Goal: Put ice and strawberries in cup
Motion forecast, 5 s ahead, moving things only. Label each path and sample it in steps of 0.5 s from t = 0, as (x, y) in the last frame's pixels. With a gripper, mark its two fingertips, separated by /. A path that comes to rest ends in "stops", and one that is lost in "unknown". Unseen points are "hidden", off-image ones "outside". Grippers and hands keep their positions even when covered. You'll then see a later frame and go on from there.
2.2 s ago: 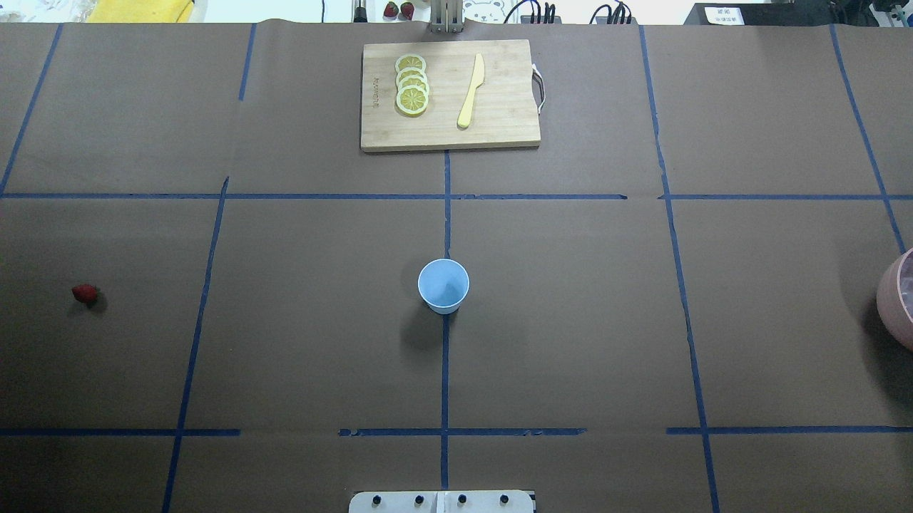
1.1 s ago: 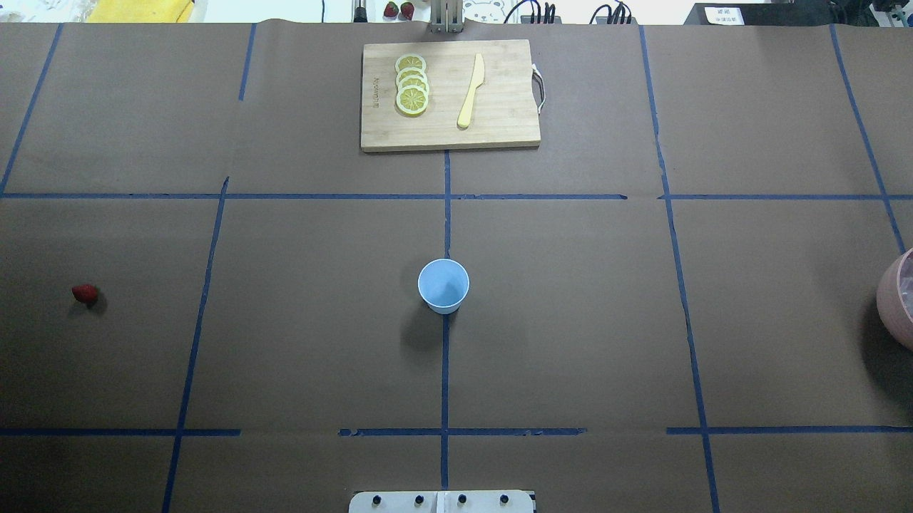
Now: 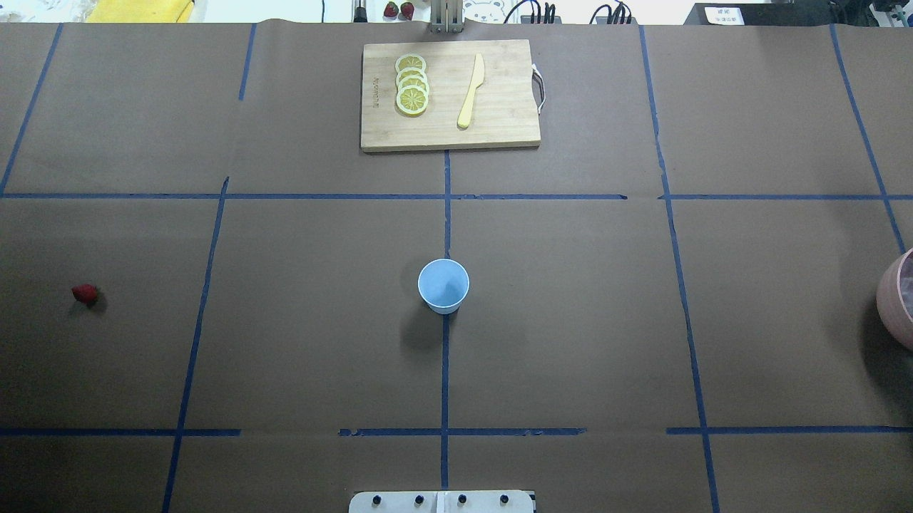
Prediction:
robot's right gripper: outside outside outside outside outside outside outside (806, 200)/(820, 197) (650, 215)/(666, 214) (517, 259)/(534, 258) (438, 280)/(454, 280)

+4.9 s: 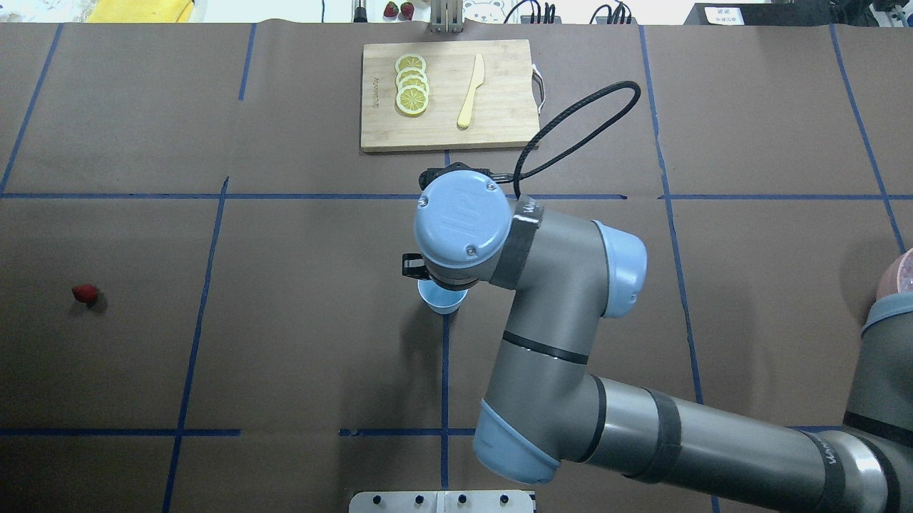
robot's right gripper: (446, 276)/(462, 276) (432, 284)/(448, 284) (418, 280)/(468, 280) (467, 239)/(527, 238) (607, 221)/(665, 206) (778, 212)/(827, 183) outside outside outside outside outside

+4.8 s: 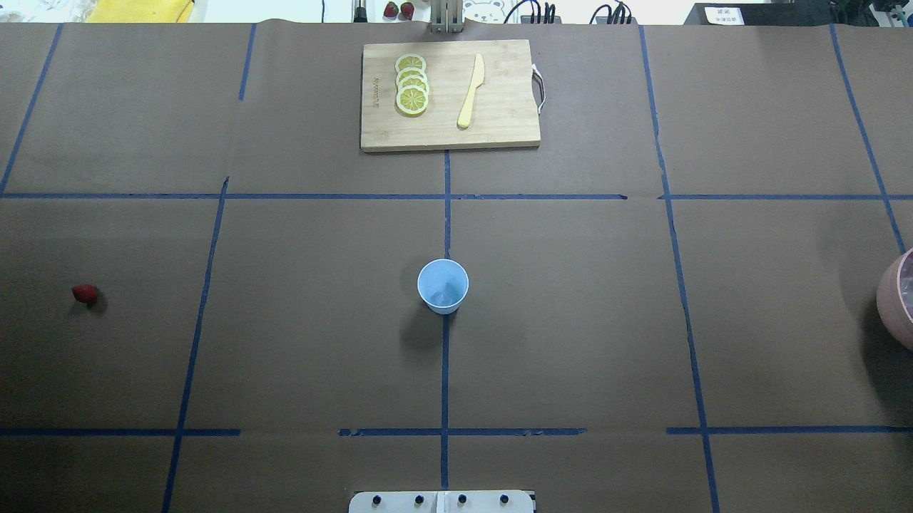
clear ice cube: hidden hidden hidden hidden hidden (843, 228) (662, 234) (496, 266) hidden hidden (439, 292)
robot's right gripper: outside outside outside outside outside (842, 231)/(858, 227) (652, 231)/(671, 231) (489, 264)/(509, 266) (433, 286)/(454, 289) (420, 284)/(467, 288) (443, 257)/(503, 259)

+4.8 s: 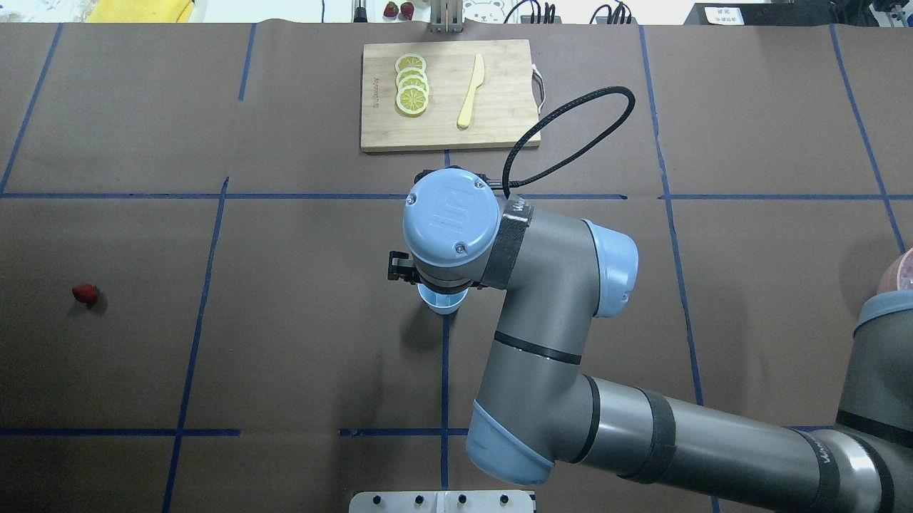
robot's right gripper: (418, 277)/(478, 281) (506, 233)/(567, 231) (681, 218)/(740, 203) (876, 236)/outside outside outside outside outside outside outside outside

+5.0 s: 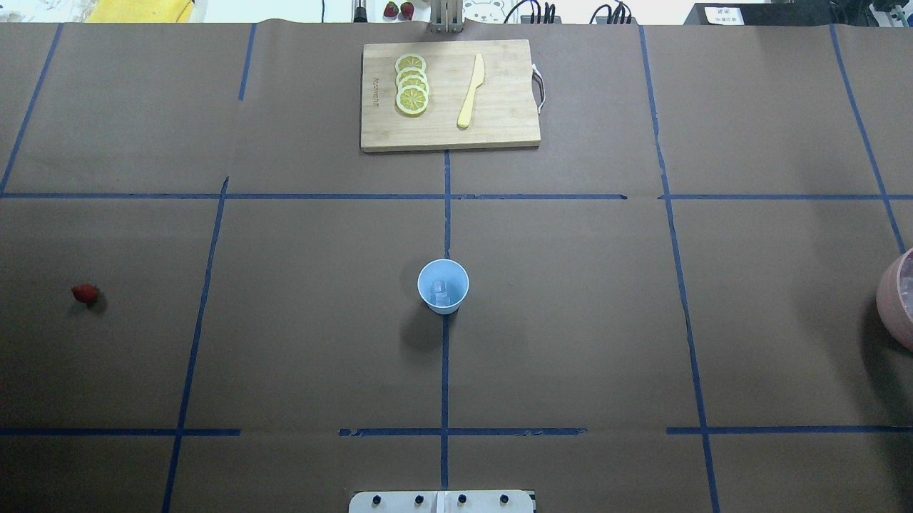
clear ice cube: hidden hidden (658, 230) hidden hidden hidden hidden hidden (435, 292) stops
robot's right gripper: outside (852, 218)/(865, 215) (650, 229)/(664, 228) (500, 257)/(514, 257) (444, 276)/(459, 277) (439, 282)/(457, 282) (420, 274)/(479, 275) (484, 213)/(545, 214) (634, 153)/(694, 145) (853, 124)/(910, 106) outside

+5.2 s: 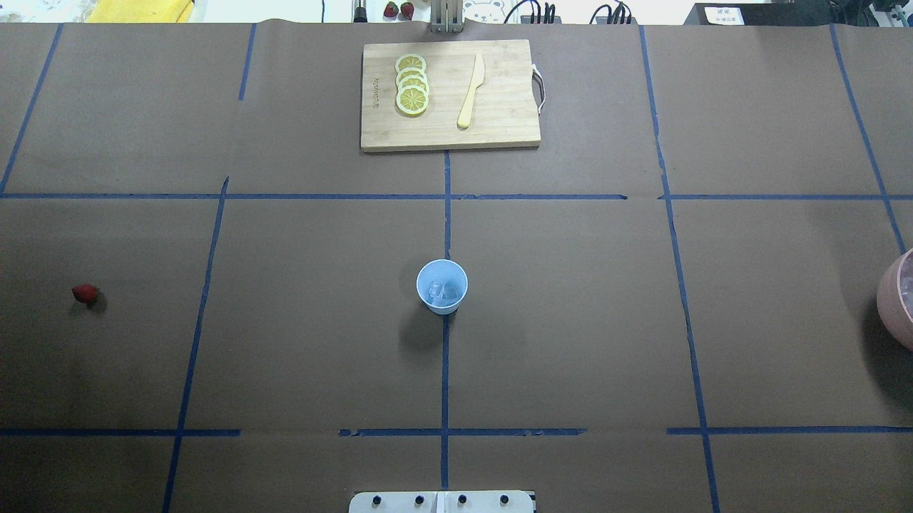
red strawberry: (86, 294) (86, 294) (86, 294) (86, 294) (86, 294) (86, 294) (91, 289) (105, 276) (139, 250) (250, 250) (362, 269)
robot's left gripper: outside outside (18, 246)/(70, 256) (54, 272)/(103, 281) (62, 280)/(110, 290) (71, 287)/(111, 296) (88, 291)/(104, 295) (102, 277)/(118, 281) (137, 251)/(156, 254) (257, 261)/(278, 261) (372, 282)/(392, 280)

